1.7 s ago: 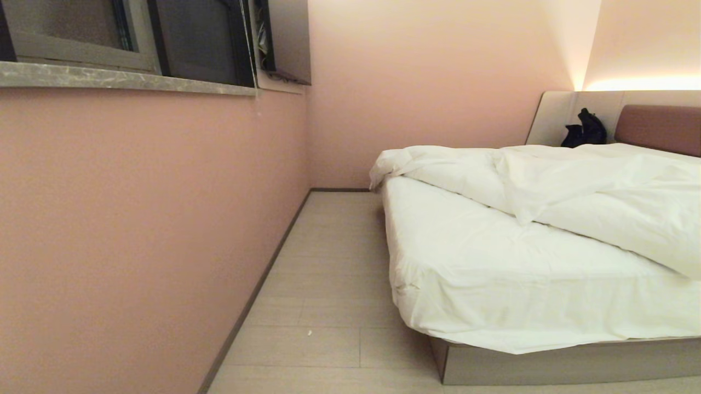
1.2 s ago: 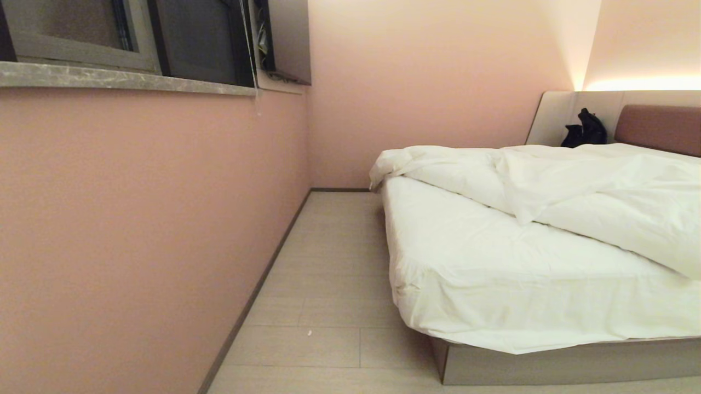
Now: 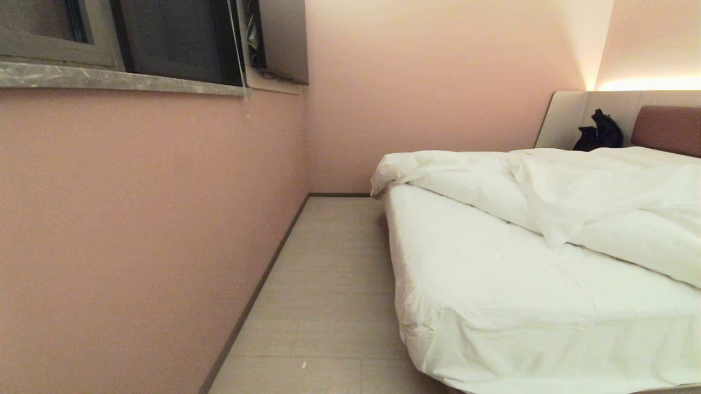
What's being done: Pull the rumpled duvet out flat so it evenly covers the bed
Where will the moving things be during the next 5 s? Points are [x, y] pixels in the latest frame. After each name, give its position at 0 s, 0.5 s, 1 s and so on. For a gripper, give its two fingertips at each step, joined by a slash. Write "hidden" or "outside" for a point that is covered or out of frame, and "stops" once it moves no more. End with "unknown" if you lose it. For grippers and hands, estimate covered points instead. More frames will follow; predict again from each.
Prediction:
white duvet: [576, 206] [580, 208] [580, 210] [574, 214] [567, 220] [559, 226] [548, 232] [529, 233] [513, 231] [506, 230] [506, 230]

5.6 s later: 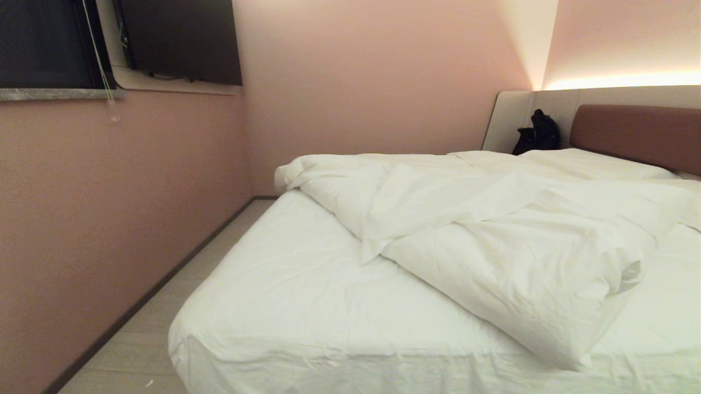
robot's right gripper: outside outside outside outside [528, 126]/[528, 126] [438, 162]/[438, 162] [423, 191]/[423, 191] [417, 212]/[417, 212] [412, 224]/[412, 224] [406, 231]/[424, 226] [406, 223]/[436, 217]

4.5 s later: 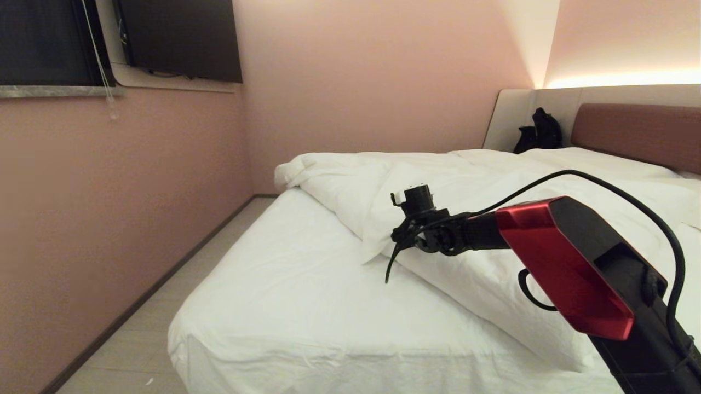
robot's right gripper: [406, 231]/[423, 226] [405, 224]/[435, 218] [413, 216]/[448, 212] [424, 222]/[459, 218] [440, 217]/[456, 216] [445, 193]/[445, 193] [442, 185]/[442, 185] [443, 187]/[443, 187] [449, 198]/[449, 199] [463, 191]/[473, 201] [462, 183]/[484, 204]

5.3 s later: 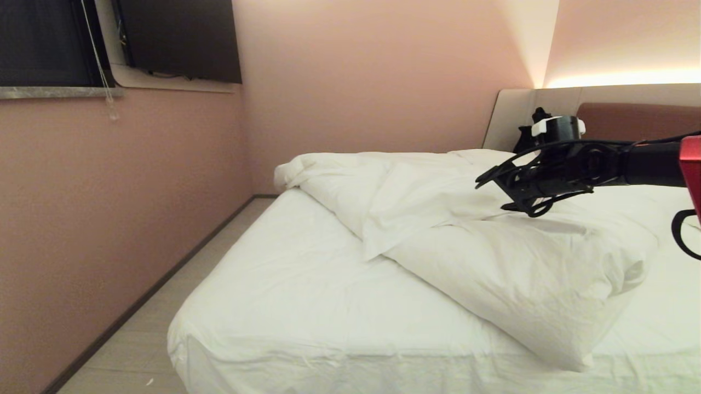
white duvet: [506, 230] [506, 230] [506, 230] [506, 230] [506, 230] [506, 230] [506, 230] [502, 235] [494, 245] [484, 255] [468, 264]
robot's right gripper: [477, 180]/[502, 205] [508, 174]/[535, 206] [520, 181]/[546, 214] [515, 187]/[539, 219] [512, 184]/[534, 216] [512, 196]/[522, 210] [512, 187]/[512, 187] [467, 170]/[467, 171] [407, 174]/[407, 175] [344, 195]/[345, 195] [276, 299]/[277, 299]

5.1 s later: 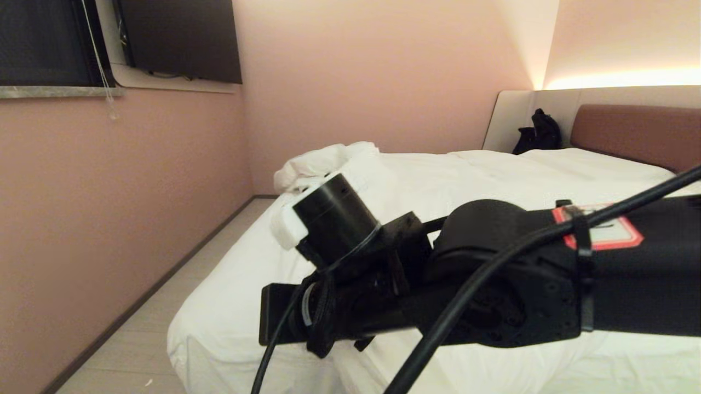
white duvet: [463, 266] [453, 269] [445, 272] stops
robot's right gripper: [269, 324]/[270, 324] outside outside outside outside [383, 389]/[459, 346] [513, 245]/[574, 257] [601, 205]/[632, 220] outside outside outside

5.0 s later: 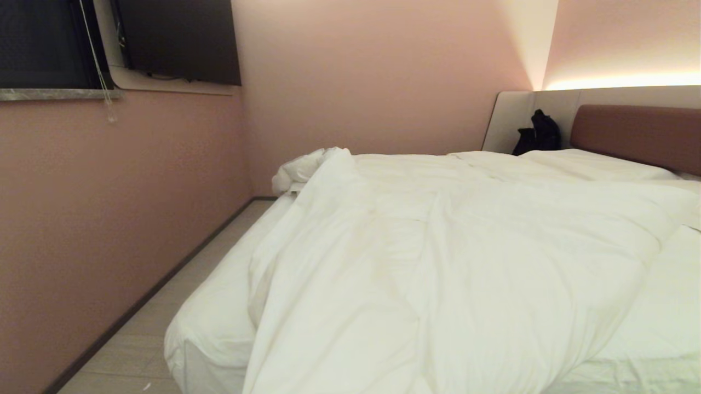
robot's left gripper: outside outside outside outside outside outside outside outside outside [18, 373]/[19, 373] [157, 269]/[158, 268]

